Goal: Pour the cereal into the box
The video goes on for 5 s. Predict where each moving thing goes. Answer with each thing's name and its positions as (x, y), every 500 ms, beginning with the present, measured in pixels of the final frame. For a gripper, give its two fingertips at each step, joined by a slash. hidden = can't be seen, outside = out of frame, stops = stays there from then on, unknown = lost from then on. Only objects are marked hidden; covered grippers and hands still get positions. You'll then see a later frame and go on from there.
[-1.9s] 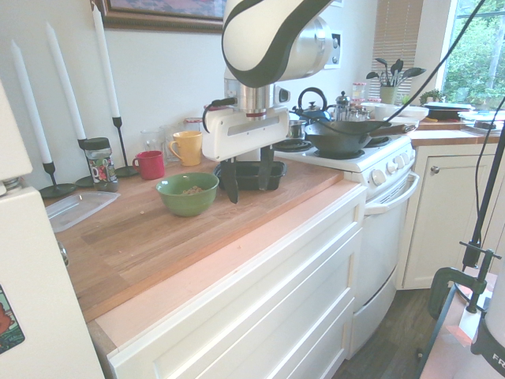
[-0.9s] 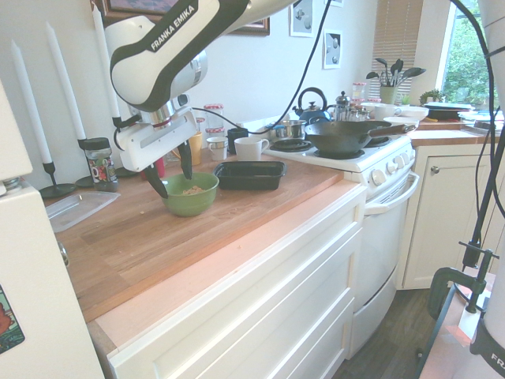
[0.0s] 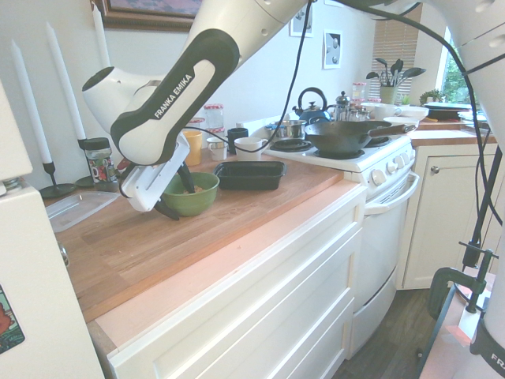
green bowl: (188, 194) (188, 194) (191, 193) (194, 191) (191, 173) (196, 153) (214, 144) (224, 143) (229, 143) stops
cereal: (192, 191) (192, 191) (195, 189) (198, 187) hidden hidden hidden hidden hidden hidden (244, 174)
robot gripper: (178, 220)/(193, 193) (180, 219)/(193, 194) (185, 216)/(192, 196) (187, 212)/(192, 196) (178, 190)/(185, 176) (179, 164)/(188, 154) (194, 149)/(205, 144) (203, 144)/(217, 142) (209, 138)/(223, 140) (213, 134)/(225, 138) (216, 130)/(228, 137)

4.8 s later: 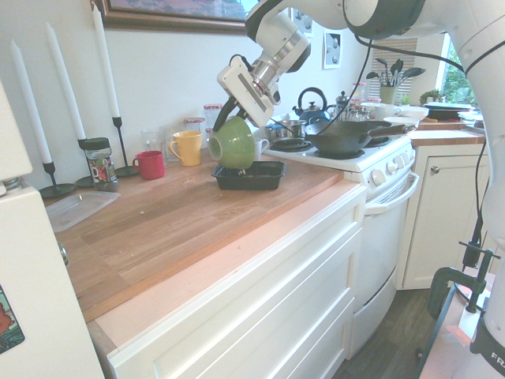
green bowl: (232, 143) (234, 145) (238, 148) (233, 144) (211, 139) (189, 150) (175, 166) (173, 178) (176, 183) (175, 191) (176, 192)
robot gripper: (215, 131)/(226, 137) (219, 128)/(230, 136) (223, 129)/(234, 138) (217, 131)/(228, 138) (191, 140)/(205, 138) (171, 161)/(181, 151) (161, 182)/(168, 168) (163, 198)/(168, 183) (167, 203)/(171, 189) (168, 214)/(172, 197) (166, 214)/(174, 189)

